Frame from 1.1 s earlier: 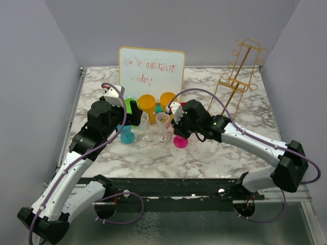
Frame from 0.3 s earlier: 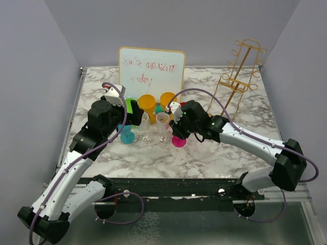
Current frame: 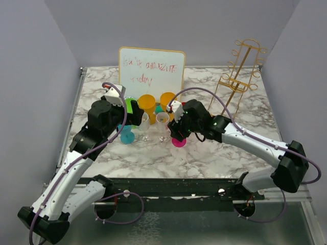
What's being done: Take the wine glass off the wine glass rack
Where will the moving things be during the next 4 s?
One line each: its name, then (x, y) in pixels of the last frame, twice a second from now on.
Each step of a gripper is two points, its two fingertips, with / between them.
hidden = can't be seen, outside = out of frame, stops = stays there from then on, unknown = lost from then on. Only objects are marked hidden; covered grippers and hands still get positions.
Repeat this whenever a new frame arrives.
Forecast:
gold wire wine glass rack: (236, 85) (236, 85) (236, 85) (236, 85) (235, 85) (233, 76) stops
robot's left gripper: (124, 106)/(143, 110) (125, 104)/(144, 107) (125, 103)/(144, 106) (122, 101)/(142, 103) (121, 101)/(141, 103) (121, 101)/(141, 103) (114, 97)/(134, 98) (85, 99)/(104, 93) (86, 100)/(105, 94)
robot's right gripper: (171, 135)/(177, 127) (179, 114)/(190, 102) (199, 106)/(220, 99) (215, 112)/(234, 111) (216, 100)/(236, 100) (215, 85)/(234, 85) (222, 96)/(241, 96) (235, 96)/(254, 100) (232, 95)/(252, 97)

